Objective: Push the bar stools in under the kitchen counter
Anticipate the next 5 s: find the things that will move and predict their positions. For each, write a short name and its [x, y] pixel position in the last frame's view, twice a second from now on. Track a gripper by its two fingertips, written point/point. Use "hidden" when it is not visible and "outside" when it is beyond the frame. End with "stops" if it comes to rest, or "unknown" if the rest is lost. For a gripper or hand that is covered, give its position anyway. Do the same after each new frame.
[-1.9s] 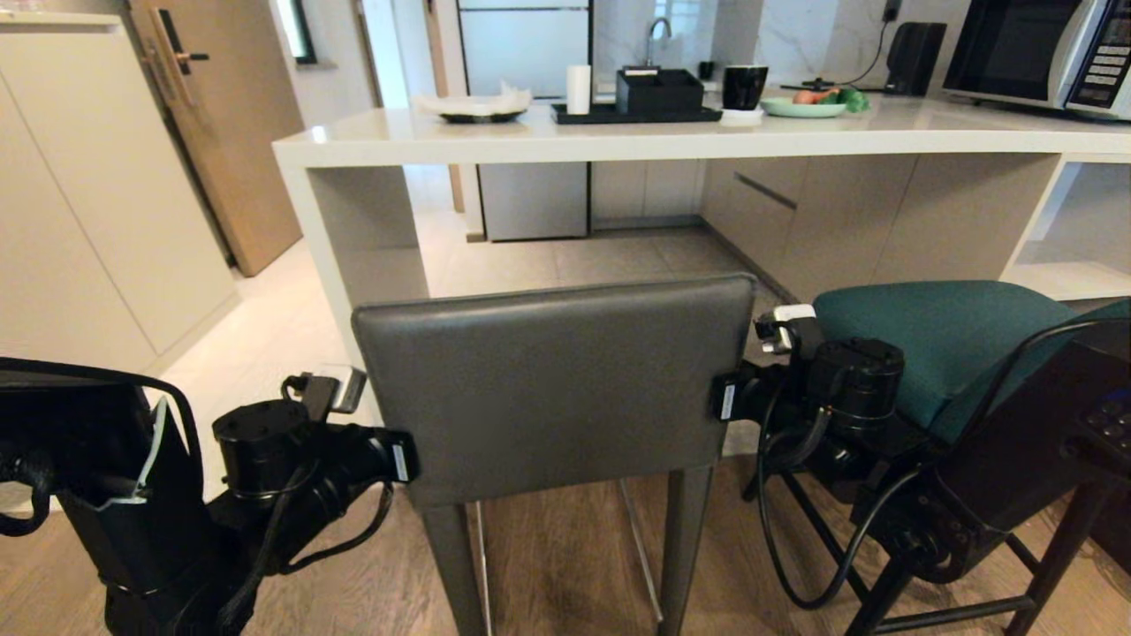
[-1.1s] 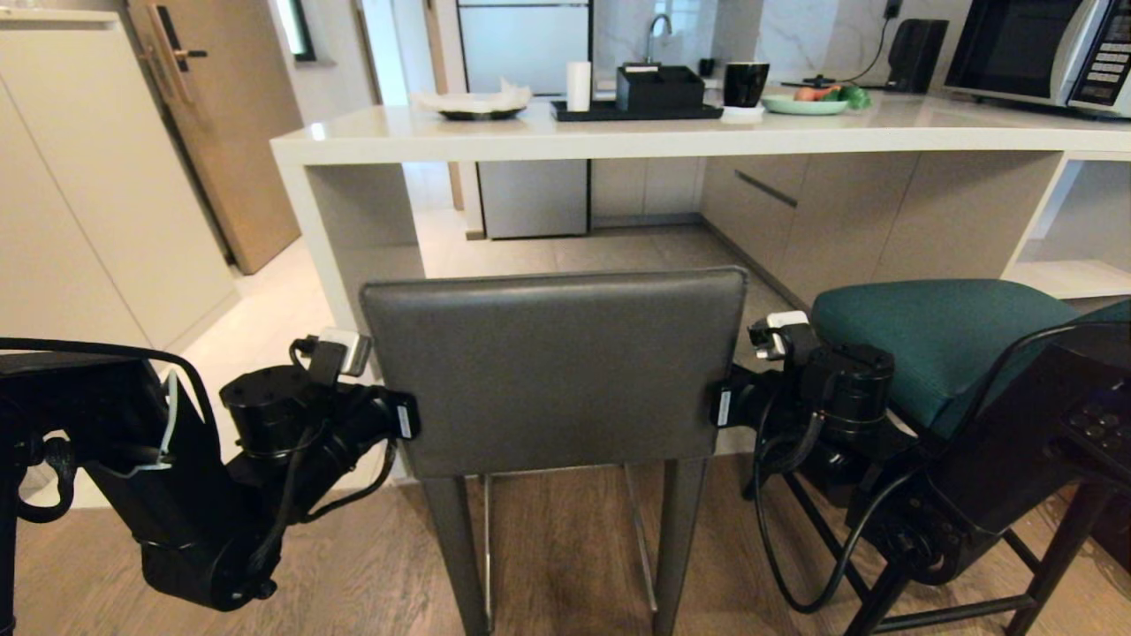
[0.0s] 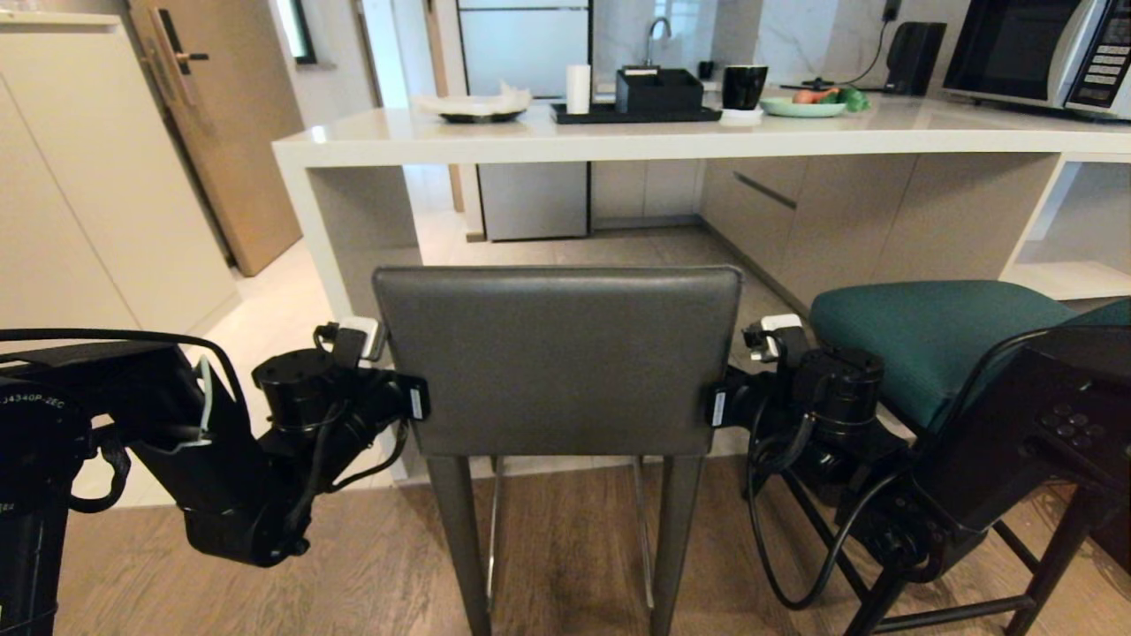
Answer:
gray leather bar stool: [558, 417] [554, 415] [552, 412] [550, 409] [548, 409] [544, 408] [538, 406] [528, 406] [519, 406] stops
teal padded bar stool: [990, 442] [990, 442] [990, 442] [999, 454] [1020, 480] [1042, 509] [1065, 540] [1074, 550] [1082, 558] stops
robot's left gripper: [430, 352]/[433, 352] [424, 361]/[427, 361] [421, 357]/[423, 358] [421, 357]/[423, 357] [422, 358]/[424, 358] [419, 356]/[421, 356] [415, 355]/[417, 355] [412, 357]/[414, 357] [384, 363]/[386, 363] [387, 368]/[389, 368] [372, 384]/[374, 384]
robot's right gripper: [706, 360]/[708, 360] [703, 347]/[704, 347] [695, 336]/[696, 336] [696, 339]/[697, 339] [693, 332]/[694, 332] [683, 325]/[685, 325] [682, 327]/[683, 326] [681, 328]/[682, 328] [658, 327]/[659, 327] [655, 332]/[656, 332] [676, 331]/[677, 331]

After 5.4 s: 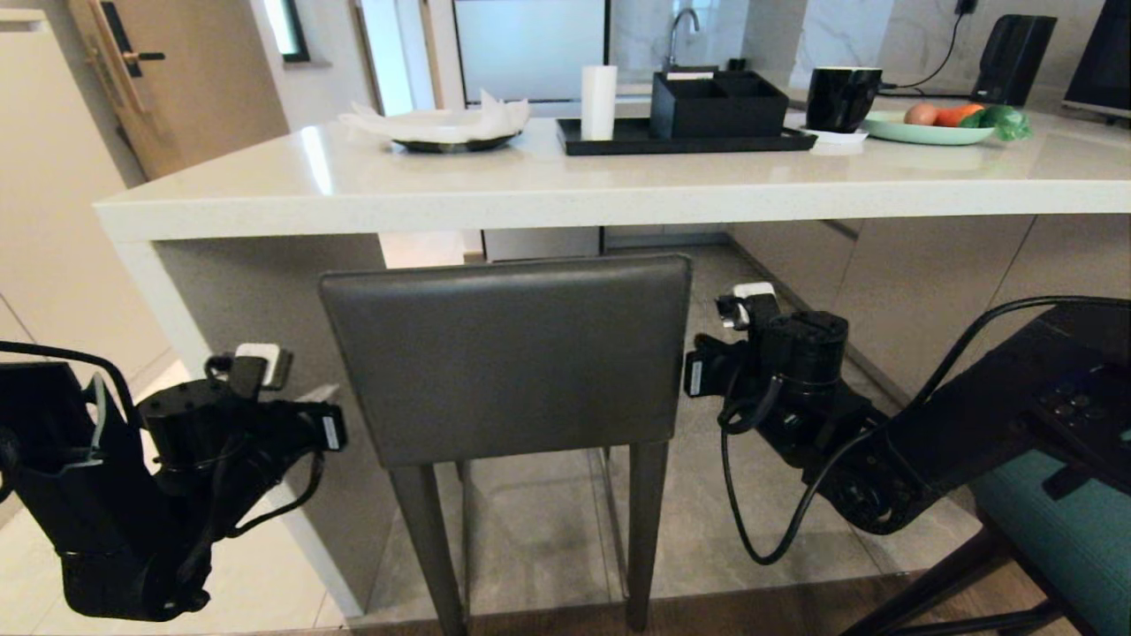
robot's left gripper: [340, 379]/[343, 380] [321, 382]/[323, 382] [300, 369]/[302, 369] [128, 328]/[131, 328] outside outside outside outside stops
robot's right gripper: [701, 328]/[702, 328] [750, 327]/[751, 327] [836, 309]/[838, 309] outside outside outside outside outside outside outside outside

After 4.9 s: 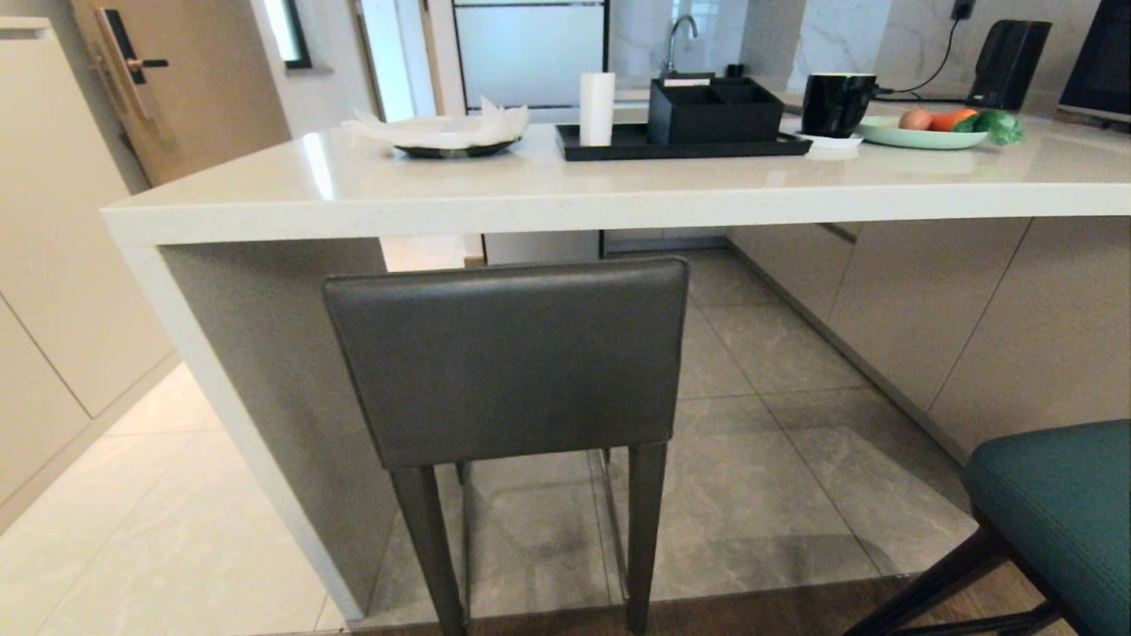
gray leather bar stool: [516, 410] [516, 410] [518, 387] [522, 349] [527, 323] [528, 318] [488, 318] [442, 318] [392, 319] [346, 320] [301, 319]
teal padded bar stool: [1082, 558] [1082, 558] [1062, 534] [1032, 496] [1009, 469] [1006, 465] [976, 466] [941, 467] [899, 469] [856, 470] [807, 471]

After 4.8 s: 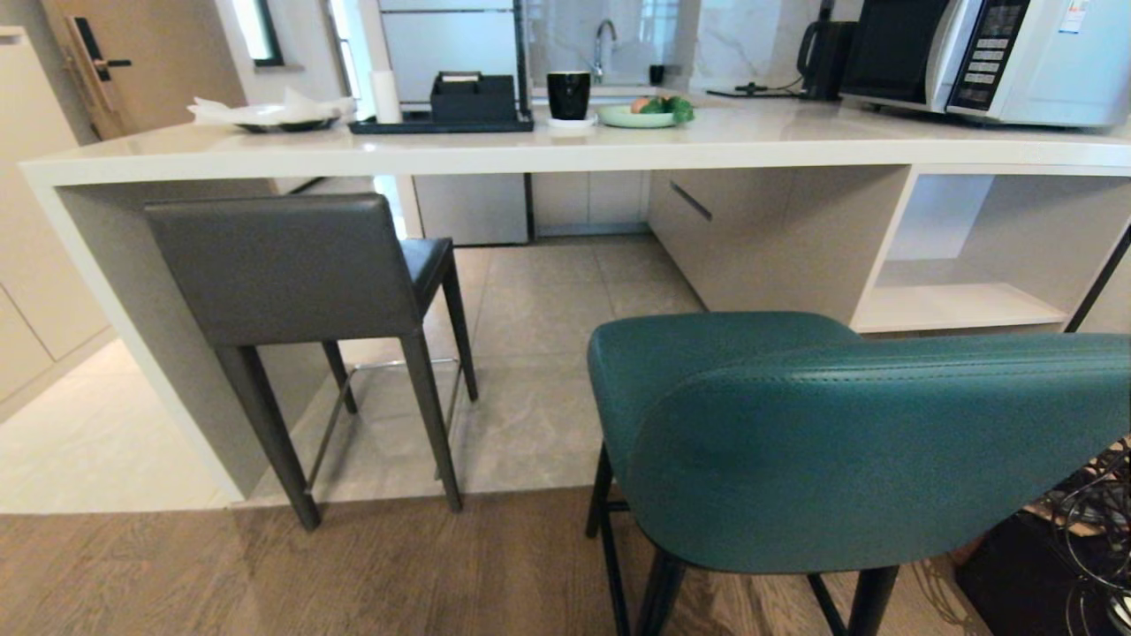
gray leather bar stool: [320, 320] [273, 319] [253, 320] [234, 320] stops
teal padded bar stool: [829, 470] [766, 473] [712, 476] [660, 480] [643, 481] [643, 481] [643, 481] [645, 479] [648, 473] [638, 460] [629, 450]
robot's left gripper: outside outside outside outside outside [74, 375]/[78, 375] [322, 336]/[325, 336] [384, 382]/[387, 383] [435, 389]/[438, 390] [452, 412]/[454, 412] [468, 423]/[470, 423]
robot's right gripper: outside outside outside outside outside outside [957, 340]/[959, 340] [882, 387]/[884, 387] [842, 372]/[844, 371] [813, 366]/[815, 366] [777, 363]/[779, 362]

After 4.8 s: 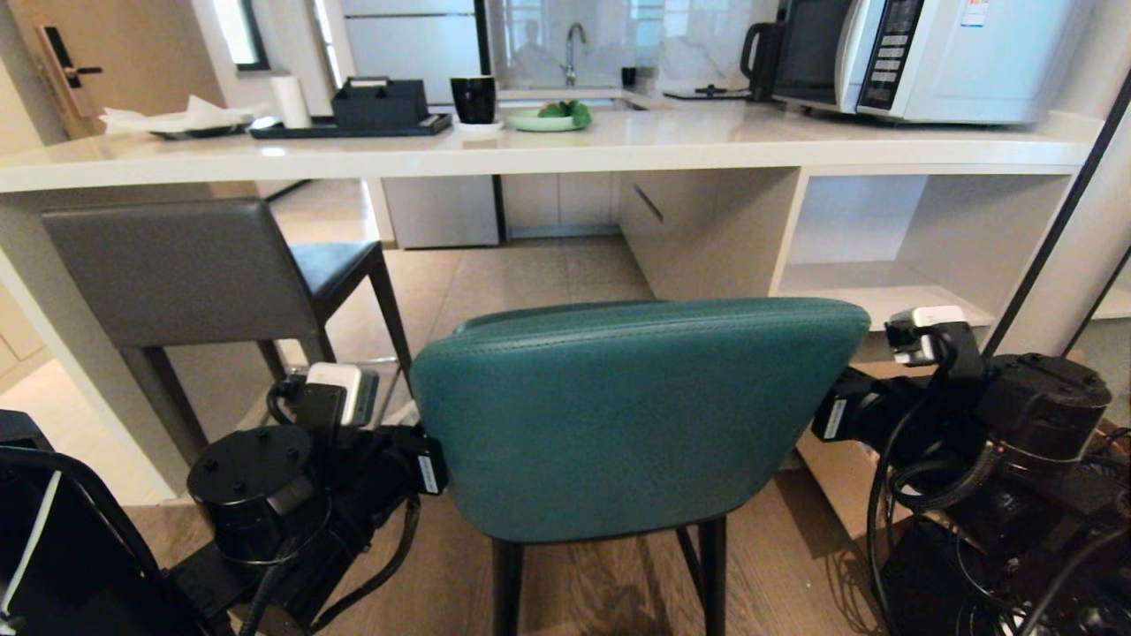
teal padded bar stool: [629, 452] [627, 445] [616, 435] [605, 424] [603, 417] [594, 408] [594, 401] [597, 394] [599, 393] [595, 388] [594, 380]
robot's left gripper: [462, 421]/[465, 422] [456, 401]/[459, 402] [413, 374]/[416, 375] [434, 378]/[437, 379] [442, 374]/[444, 374] [409, 338]/[412, 339] [429, 367]/[432, 368] [450, 364]/[453, 365] [459, 367]/[462, 368] [442, 339]/[445, 340] [440, 324]/[442, 324]
robot's right gripper: [786, 364]/[788, 364] [776, 364]/[778, 363] [774, 374]/[776, 373] [764, 353]/[765, 353] [752, 349]/[753, 349] [751, 356]/[752, 355] [748, 351]/[750, 350] [736, 327]/[737, 327] [729, 325]/[731, 325] [731, 332]/[732, 332] [731, 335]/[733, 335]

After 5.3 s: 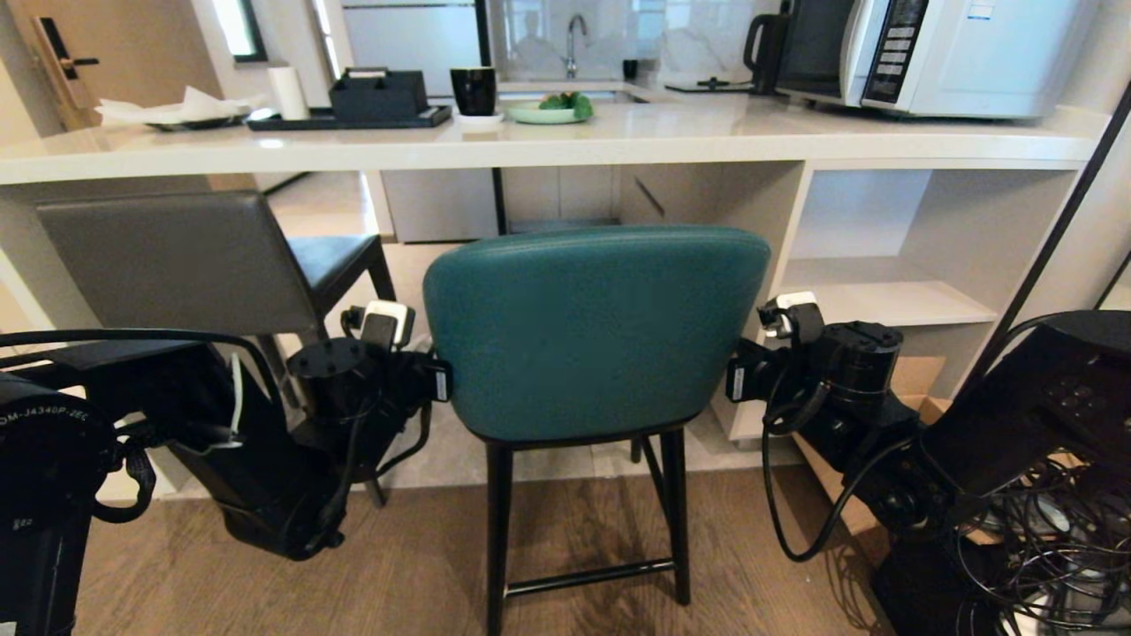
gray leather bar stool: [224, 316] [224, 316] [224, 316] [224, 316] [224, 316] [209, 331] [188, 348] stops
teal padded bar stool: [594, 380] [590, 377] [590, 376] [590, 376] [590, 376] [594, 404] [600, 439] [601, 443] [601, 426] [598, 400] [596, 378]
robot's left gripper: [433, 326]/[436, 327] [421, 323]/[424, 323] [419, 333]/[421, 333] [425, 365]/[427, 365] [373, 390]/[375, 390] [355, 385]/[358, 385] [371, 401]/[374, 402] [386, 402]/[389, 403] [430, 371]/[433, 371] [432, 339]/[435, 339] [445, 317]/[447, 317]
robot's right gripper: [732, 335]/[733, 334] [733, 331]/[734, 331] [741, 332]/[742, 332] [754, 322]/[756, 322] [819, 334]/[821, 334] [847, 333]/[849, 333] [846, 347]/[848, 346] [809, 335]/[810, 335] [777, 333]/[779, 333] [752, 328]/[753, 328] [733, 312]/[734, 312]

